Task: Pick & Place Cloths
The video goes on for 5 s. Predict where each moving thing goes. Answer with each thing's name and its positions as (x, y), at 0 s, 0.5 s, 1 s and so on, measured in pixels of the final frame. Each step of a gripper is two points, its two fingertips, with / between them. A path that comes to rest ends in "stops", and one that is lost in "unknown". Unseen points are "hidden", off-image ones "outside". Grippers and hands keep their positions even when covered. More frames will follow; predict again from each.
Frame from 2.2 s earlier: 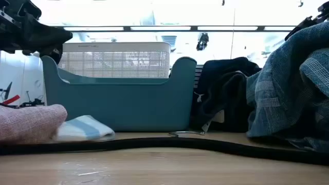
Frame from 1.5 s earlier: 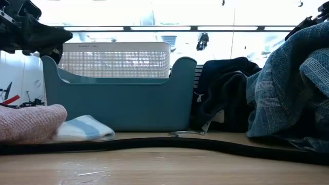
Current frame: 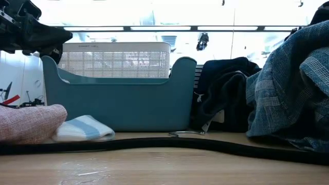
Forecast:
navy underwear with striped waistband: (227, 92) (227, 92) (227, 92) (227, 92) (227, 92) (227, 92) (227, 93) (226, 90) (224, 80) (222, 71) (227, 45)
robot's left gripper: (70, 40)/(69, 39) (70, 40)/(69, 39) (70, 40)/(69, 39) (71, 34)/(70, 34) (71, 30)/(70, 30) (71, 33)/(70, 33) (71, 37)/(70, 36) stops
robot's right gripper: (276, 73)/(275, 73) (256, 33)/(256, 33) (256, 36)/(256, 36) (255, 43)/(255, 43) (249, 48)/(248, 50) (235, 47)/(232, 54) (227, 66)/(226, 69) (224, 74)/(224, 74) (219, 56)/(219, 56) (221, 24)/(221, 24) outside

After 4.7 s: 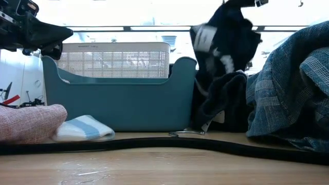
navy underwear with striped waistband: (223, 62) (229, 33) (239, 25) (243, 16) (239, 20) (227, 42) (223, 61) (224, 74) (226, 87) (229, 95) (230, 97)
robot's right gripper: (222, 5)/(222, 5) outside outside outside outside (218, 3)/(218, 3) (218, 24)/(218, 24) (221, 41)/(221, 41) (228, 58)/(228, 58) (233, 68)/(233, 67) (231, 69)/(234, 66)

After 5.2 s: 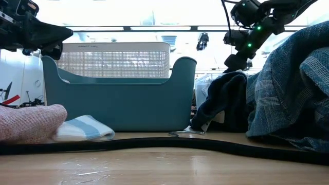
dark blue garment with white tags: (230, 104) (230, 104) (230, 104) (230, 104) (230, 104) (229, 104) (227, 104) (225, 103) (229, 88) (234, 70) (235, 49)
robot's right gripper: (230, 69)/(234, 64) (212, 61)/(215, 59) (222, 61)/(221, 62) (243, 67)/(242, 72) (252, 83)/(251, 85) (252, 110)/(251, 108) (252, 118)/(252, 117) (234, 94)/(234, 94) (233, 67)/(233, 67) (237, 49)/(237, 49) (239, 32)/(239, 32)

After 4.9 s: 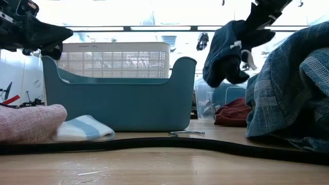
dark blue garment with white tags: (234, 52) (238, 35) (239, 31) (238, 47) (233, 70) (229, 86) (229, 86) (223, 91) stops
robot's right gripper: (238, 35)/(238, 35) (243, 22)/(243, 22) (244, 18)/(244, 18) (241, 35)/(241, 35) (235, 55)/(236, 55) (229, 74)/(230, 73) (230, 70)/(231, 69) (224, 72)/(229, 69) (220, 66)/(225, 64) (237, 71)/(239, 73) (252, 90)/(257, 90)

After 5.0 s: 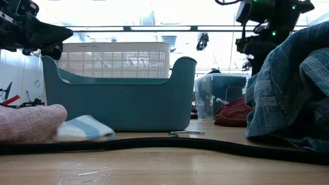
maroon cloth: (242, 113) (242, 113) (241, 114) (240, 113) (236, 109) (233, 102) (228, 84) (215, 57) (218, 36) (230, 57) (236, 76)
robot's right gripper: (252, 90)/(257, 90) (244, 101)/(253, 103) (246, 112)/(255, 114) (241, 110)/(246, 111) (240, 108)/(240, 109) (226, 92)/(226, 92) (214, 66)/(214, 66) (207, 40)/(207, 40) (213, 15)/(213, 15) (228, 44)/(228, 44) (234, 76)/(235, 76)

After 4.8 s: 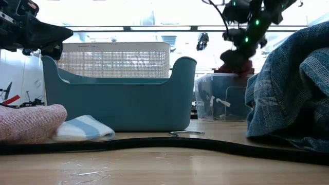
maroon cloth: (236, 76) (236, 76) (234, 72) (235, 79) (235, 79) (235, 78) (238, 86) stops
robot's left gripper: (71, 39)/(70, 38) (71, 39)/(70, 38) (71, 39)/(70, 38) (71, 39)/(70, 38) (71, 39)/(70, 38) (71, 39)/(70, 38) (71, 39)/(70, 38) (71, 39)/(70, 38) (71, 39)/(70, 38) (68, 4)/(67, 2) outside
robot's right gripper: (234, 69)/(235, 68) (238, 68)/(239, 68) (232, 58)/(233, 58) (231, 72)/(231, 72) (224, 75)/(230, 73) (209, 55)/(221, 54) (190, 27)/(198, 34) outside outside outside outside

